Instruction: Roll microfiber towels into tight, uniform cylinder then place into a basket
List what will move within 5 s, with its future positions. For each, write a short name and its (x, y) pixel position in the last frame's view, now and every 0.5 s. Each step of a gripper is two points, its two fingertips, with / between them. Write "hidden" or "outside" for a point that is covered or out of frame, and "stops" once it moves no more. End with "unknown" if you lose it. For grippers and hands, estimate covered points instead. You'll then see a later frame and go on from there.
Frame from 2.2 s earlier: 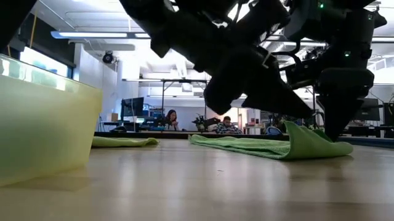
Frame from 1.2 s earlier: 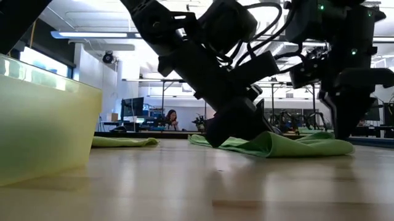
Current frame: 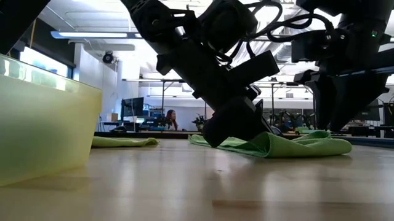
green microfiber towel: (280, 145) (280, 145) (279, 145) (275, 144) (273, 143) (274, 144) (274, 144) (274, 145) (275, 145) (266, 143) (261, 141)
robot's left gripper: (280, 151)/(280, 151) (280, 151)/(280, 152) (280, 152)/(280, 152) (281, 151)/(281, 151) (279, 151)/(279, 151) (278, 151)/(278, 151) (278, 151)/(278, 151) (278, 151)/(278, 151) (265, 129)/(265, 130) (269, 107)/(272, 113) (255, 131)/(261, 140)
robot's right gripper: (332, 130)/(321, 128) (319, 130)/(312, 128) (323, 129)/(318, 127) (327, 145)/(319, 141) (329, 134)/(324, 128) (341, 120)/(332, 116) (343, 129)/(328, 125) (348, 158)/(331, 152) (345, 159)/(339, 157) (323, 154)/(323, 154) (304, 147)/(304, 147)

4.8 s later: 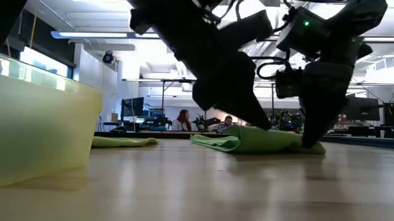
green microfiber towel: (260, 141) (263, 142) (277, 143) (289, 140) (273, 145) (273, 143) (271, 148) (272, 147) (275, 146) (279, 145) (284, 143)
robot's left gripper: (265, 120)/(269, 127) (250, 134)/(256, 141) (257, 153)/(257, 153) (259, 141)/(259, 141) (238, 155)/(238, 155) (226, 153)/(226, 153) (222, 160)/(222, 160) (224, 159)/(224, 159) (227, 159)/(227, 159) (228, 158)/(228, 158) (223, 152)/(223, 152)
robot's right gripper: (305, 147)/(305, 147) (309, 145)/(309, 145) (325, 139)/(325, 139) (343, 129)/(343, 129) (319, 147)/(319, 147) (325, 134)/(325, 134) (335, 146)/(329, 151) (348, 138)/(326, 134) (348, 156)/(315, 145) (339, 165)/(322, 160) (354, 146)/(354, 147)

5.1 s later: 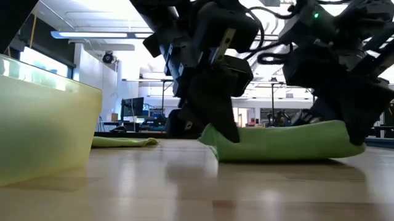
green microfiber towel: (285, 143) (286, 146) (282, 145) (278, 145) (274, 145) stops
robot's left gripper: (230, 146)/(230, 145) (224, 138)/(228, 132) (255, 98)/(256, 92) (262, 114)/(265, 106) (237, 135)/(241, 138) (239, 125)/(243, 129) (239, 129)/(240, 135) (237, 155)/(237, 163) (232, 162)/(236, 166) (230, 164)/(239, 163) (229, 165)/(238, 163)
robot's right gripper: (357, 145)/(357, 146) (352, 160)/(352, 161) (349, 160)/(348, 160) (332, 157)/(332, 157) (329, 157)/(329, 157) (330, 155)/(327, 157) (330, 155)/(327, 157) (330, 155)/(327, 157) (346, 125)/(333, 132) (345, 119)/(323, 116) (344, 151)/(318, 145)

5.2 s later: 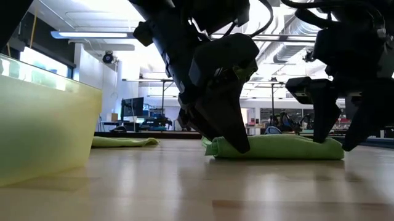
green microfiber towel: (275, 147) (268, 146) (263, 137) (266, 138) (272, 141) (273, 144) (272, 146) (268, 146) (258, 145) (249, 143) (242, 141)
robot's left gripper: (229, 165)/(238, 163) (236, 159)/(248, 155) (238, 121)/(248, 111) (244, 97)/(249, 92) (250, 98)/(252, 102) (246, 138)/(252, 149) (253, 154)/(257, 155) (261, 154)/(262, 154) (237, 157)/(237, 156) (232, 163)/(233, 162) (226, 153)/(231, 146)
robot's right gripper: (342, 149)/(317, 143) (330, 152)/(310, 146) (326, 165)/(314, 160) (328, 152)/(327, 152) (311, 131)/(311, 131) (314, 142)/(314, 142) (314, 142)/(314, 142) (327, 124)/(318, 129) (325, 110)/(307, 109) (317, 153)/(299, 148) (305, 159)/(288, 154)

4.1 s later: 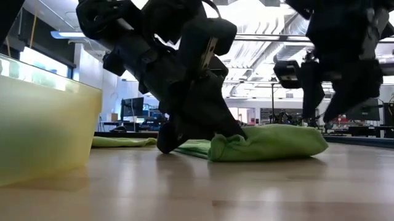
green microfiber towel: (255, 144) (248, 142) (240, 140) (239, 139) (243, 139) (246, 141) (243, 139) (243, 139) (239, 140) (236, 140) (235, 142)
robot's left gripper: (236, 159)/(236, 158) (232, 163)/(233, 162) (216, 150)/(222, 141) (209, 97)/(211, 86) (230, 99)/(234, 99) (216, 144)/(223, 147) (205, 154)/(211, 155) stops
robot's right gripper: (321, 118)/(304, 116) (314, 157)/(294, 151) (300, 159)/(286, 154) (295, 154)/(294, 154) (286, 132)/(286, 132) (283, 131)/(283, 132) (285, 112)/(274, 119) (300, 94)/(279, 96) (281, 132)/(268, 128) (280, 121)/(270, 117) (288, 124)/(275, 121)

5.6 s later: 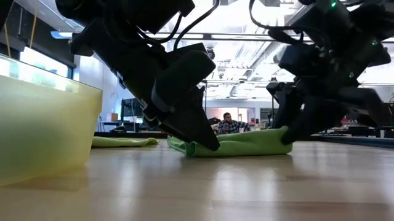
green microfiber towel: (234, 144) (234, 145) (239, 143) (241, 142) (241, 143) (244, 140) (245, 138) (242, 141) (238, 142) (235, 141) (237, 139)
robot's left gripper: (206, 154)/(213, 155) (206, 154)/(214, 154) (212, 115)/(216, 113) (215, 122)/(219, 130) (209, 149)/(215, 154) (199, 165)/(203, 163) (203, 161)/(204, 160) (204, 159)/(205, 158) (207, 156)/(208, 155) (202, 132)/(205, 126) (206, 96)/(204, 93)
robot's right gripper: (281, 141)/(271, 136) (280, 152)/(272, 149) (286, 150)/(286, 150) (286, 147)/(286, 148) (285, 148)/(285, 148) (291, 123)/(284, 130) (308, 97)/(292, 94) (286, 131)/(272, 125) (295, 151)/(277, 146) (283, 164)/(281, 164) (297, 157)/(297, 158)

